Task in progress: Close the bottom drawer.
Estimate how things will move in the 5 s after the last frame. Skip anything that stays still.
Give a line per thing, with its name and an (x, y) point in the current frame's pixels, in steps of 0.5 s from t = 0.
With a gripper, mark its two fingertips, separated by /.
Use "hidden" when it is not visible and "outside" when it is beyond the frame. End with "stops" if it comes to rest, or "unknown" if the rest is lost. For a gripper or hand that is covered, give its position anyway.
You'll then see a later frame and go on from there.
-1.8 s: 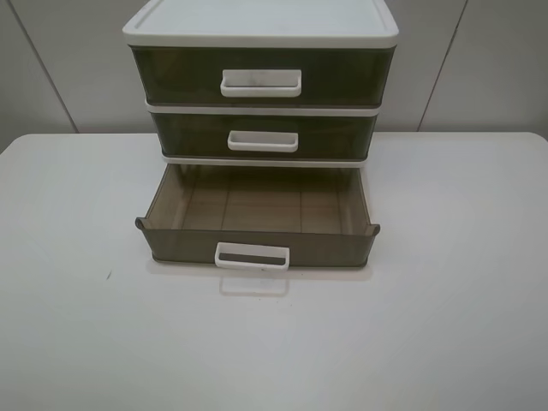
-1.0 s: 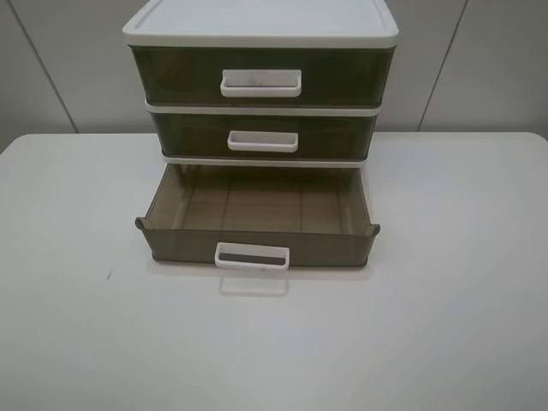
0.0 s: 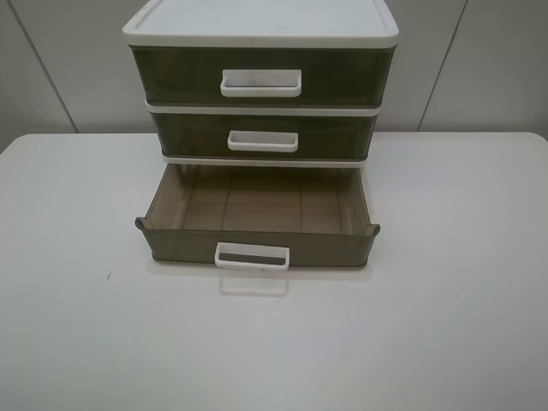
translucent olive drawer with white handle: (259, 213) (259, 213) (259, 213) (259, 213) (259, 213) (259, 213) (259, 212) (261, 205) (261, 199) (262, 193) (263, 190)
black robot gripper: outside outside (351, 216)/(352, 207) (299, 251)/(300, 244) (277, 253)/(283, 247) (261, 250)/(270, 246) (251, 246)/(260, 243) (250, 237)/(259, 233) (251, 228)/(260, 224) (254, 217)/(262, 215) (256, 212)/(265, 209)

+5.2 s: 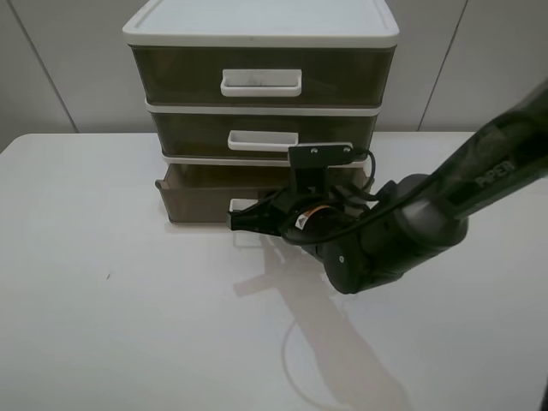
black robot gripper: (258, 210)/(266, 207) (257, 208)/(265, 205) (251, 205)/(260, 203) (248, 203)/(256, 201) (246, 202)/(254, 200) (243, 200)/(251, 197) (239, 194)/(248, 191) (238, 192)/(247, 189) (241, 192)/(253, 189) (266, 197)/(299, 189) (315, 168)/(368, 158)

